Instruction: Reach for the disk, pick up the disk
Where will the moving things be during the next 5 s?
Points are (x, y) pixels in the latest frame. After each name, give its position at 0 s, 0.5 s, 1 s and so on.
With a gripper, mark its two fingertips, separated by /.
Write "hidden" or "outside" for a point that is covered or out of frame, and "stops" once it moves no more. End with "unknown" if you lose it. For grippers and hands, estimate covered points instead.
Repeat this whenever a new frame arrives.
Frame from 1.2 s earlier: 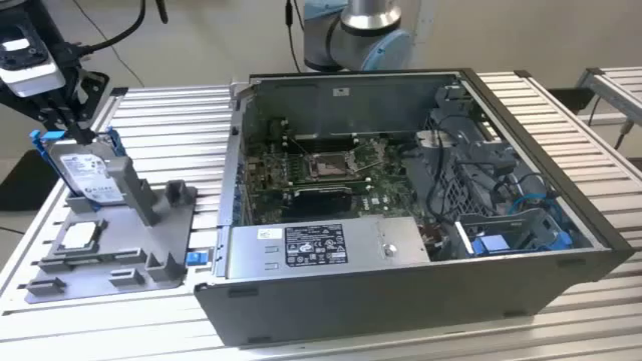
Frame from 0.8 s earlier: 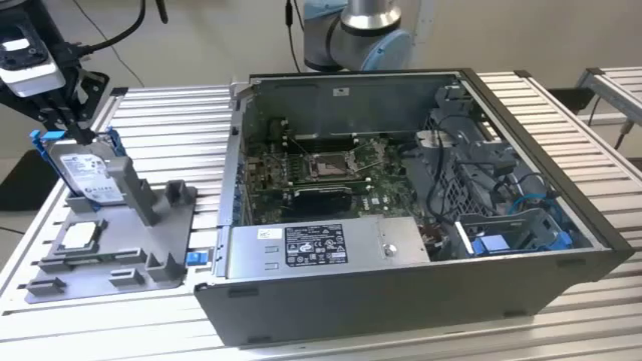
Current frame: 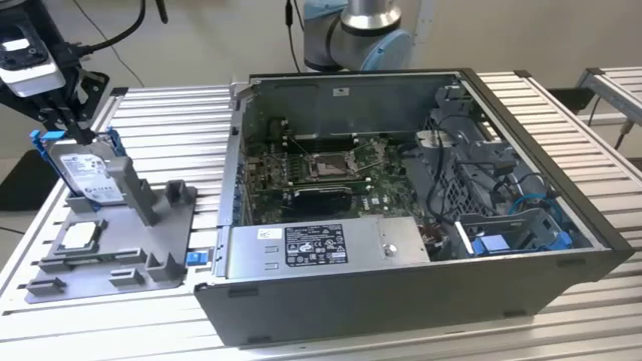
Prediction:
gripper: (90, 148)/(90, 148) (92, 145)/(92, 145) (93, 137)/(93, 137) (83, 132)/(83, 132) (70, 128)/(70, 128) (55, 127)/(55, 127) (50, 130)/(50, 130) stops

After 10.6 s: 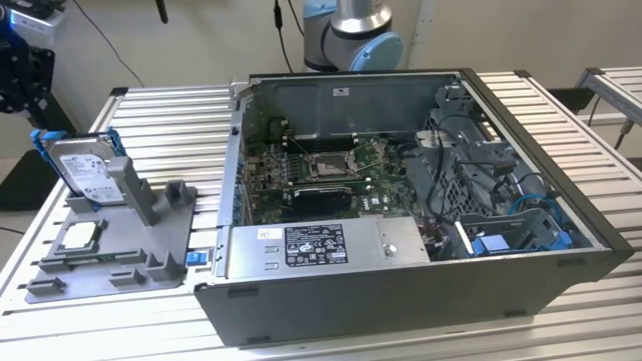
gripper: (47, 133)/(47, 133) (48, 133)/(48, 133) (48, 133)/(48, 133) (48, 133)/(48, 133) (48, 133)/(48, 133) (58, 108)/(25, 146) (59, 109)/(25, 146) (61, 112)/(28, 150) (64, 117)/(33, 154) (66, 121)/(37, 158) (67, 123)/(40, 160)

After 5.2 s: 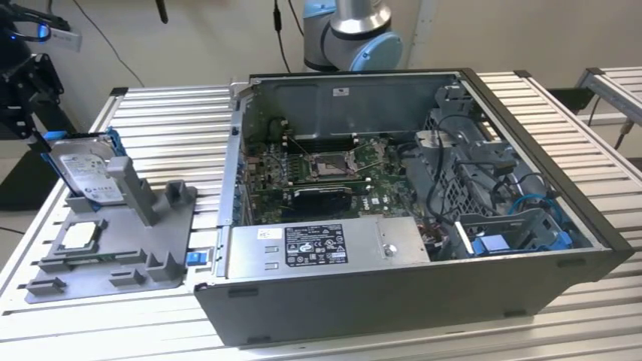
gripper: (67, 123)/(40, 160) (67, 123)/(40, 160) (67, 123)/(40, 160) (68, 125)/(42, 162) (71, 129)/(46, 167) (74, 133)/(51, 171) (77, 137)/(55, 175) (80, 141)/(59, 179) (83, 145)/(62, 183) (86, 148)/(66, 186) (87, 149)/(68, 187)

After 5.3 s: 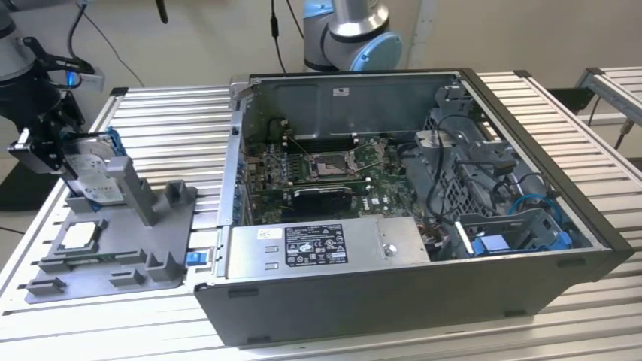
gripper: (88, 150)/(69, 187) (88, 150)/(70, 188) (84, 174)/(84, 174) stops

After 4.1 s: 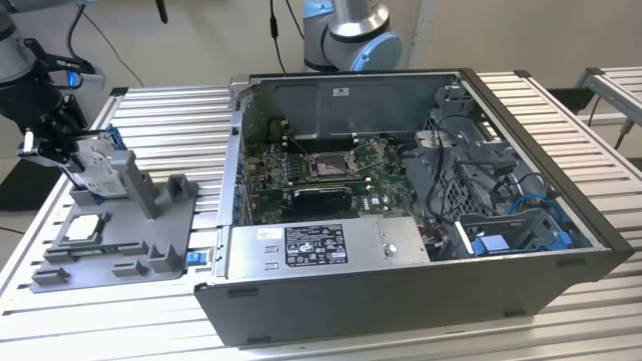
hard disk in blue caddy: (92, 163) (92, 163) (92, 162) (92, 162) (91, 162) (89, 158) (87, 154) (85, 149) (83, 145) (80, 141) (78, 137)
gripper: (85, 170)/(85, 170) (85, 171)/(85, 171) (85, 171)/(85, 171) (85, 171)/(85, 171) (84, 170)/(84, 170) (82, 166)/(82, 166) (79, 163)/(79, 163) (76, 158)/(76, 158) (73, 154)/(73, 154) (70, 150)/(70, 150) (67, 145)/(67, 145)

